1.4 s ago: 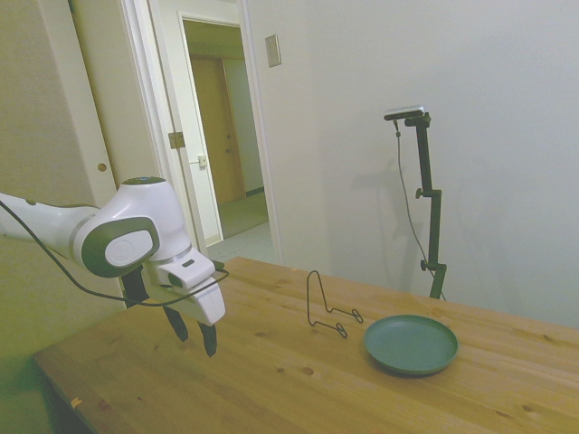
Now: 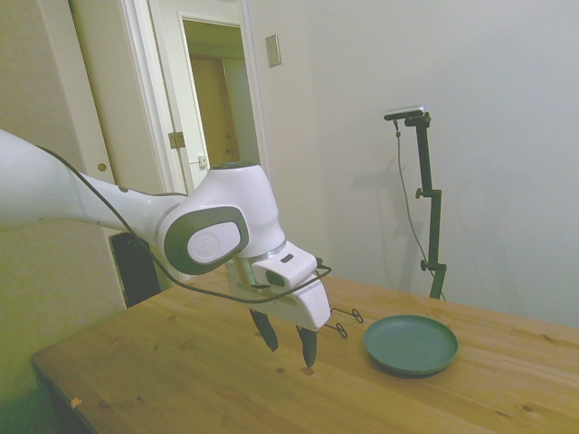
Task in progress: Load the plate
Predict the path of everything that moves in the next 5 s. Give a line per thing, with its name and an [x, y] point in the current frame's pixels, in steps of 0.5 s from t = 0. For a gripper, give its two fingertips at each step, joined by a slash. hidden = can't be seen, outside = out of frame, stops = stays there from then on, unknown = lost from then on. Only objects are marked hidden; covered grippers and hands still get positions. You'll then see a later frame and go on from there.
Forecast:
gripper: [308, 363]/[275, 348] [352, 369]/[315, 354] [414, 355]/[374, 344] [409, 334]/[373, 326] [395, 327]/[362, 320] [398, 340]/[365, 333] [399, 342]/[367, 335] [399, 340]/[367, 332] [402, 342]/[369, 337] [405, 341]/[373, 339] [402, 341]/[374, 339]

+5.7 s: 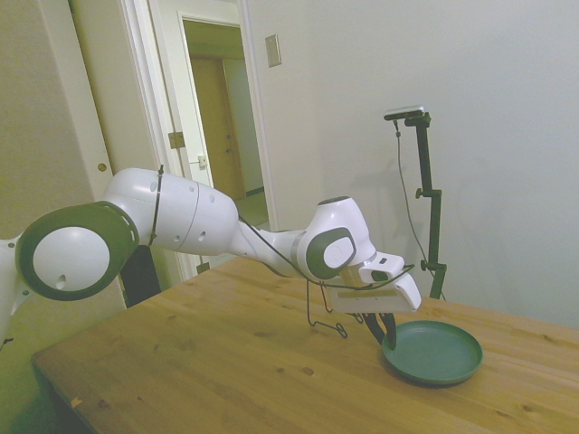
green plate: [432, 353] [437, 357] [436, 348] [425, 310] [411, 289] [397, 268] [381, 247] [357, 229] [342, 230] [332, 220] [327, 232]
gripper: [392, 344]/[385, 343] [392, 342]/[391, 342] [391, 323]/[391, 323] [383, 286]/[383, 286] [359, 248]/[359, 248] [349, 234]/[349, 234] [349, 235]/[349, 235] [325, 211]/[325, 211] [312, 205]/[312, 205] [302, 193]/[302, 193] [301, 206]/[301, 206]

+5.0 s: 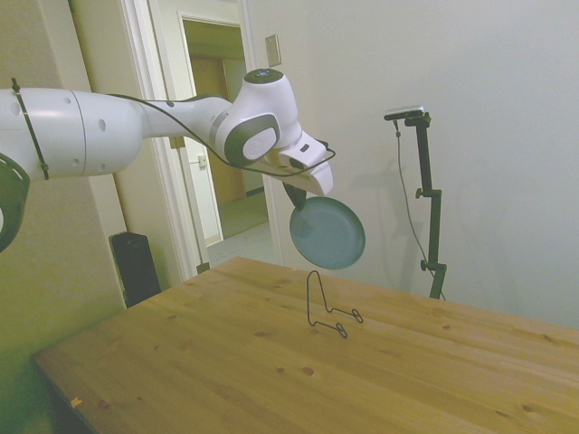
green plate: [327, 232] [328, 228] [327, 245] [326, 245] [327, 248] [327, 255] [327, 259] [328, 267] [331, 278] [332, 283] [331, 285]
gripper: [301, 206]/[301, 206] [303, 200]/[303, 200] [304, 214]/[304, 214] [302, 214]/[302, 214] [305, 214]/[305, 214] [307, 220]/[307, 220] [307, 224]/[307, 224] [308, 234]/[308, 234] [312, 244]/[312, 244] [312, 247]/[312, 247] [313, 251]/[313, 251]

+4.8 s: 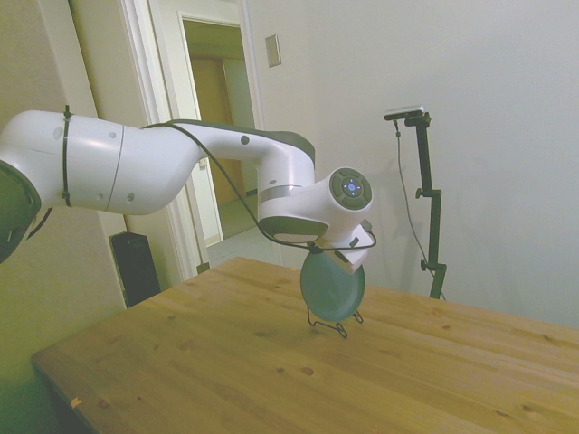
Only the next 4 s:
gripper: [313, 250]/[313, 250] [313, 253]/[313, 253] [308, 252]/[308, 252] [307, 256]/[307, 256] [309, 258]/[309, 258] [309, 260]/[309, 260] [309, 261]/[309, 261] [314, 259]/[304, 250] [317, 232]/[297, 216]

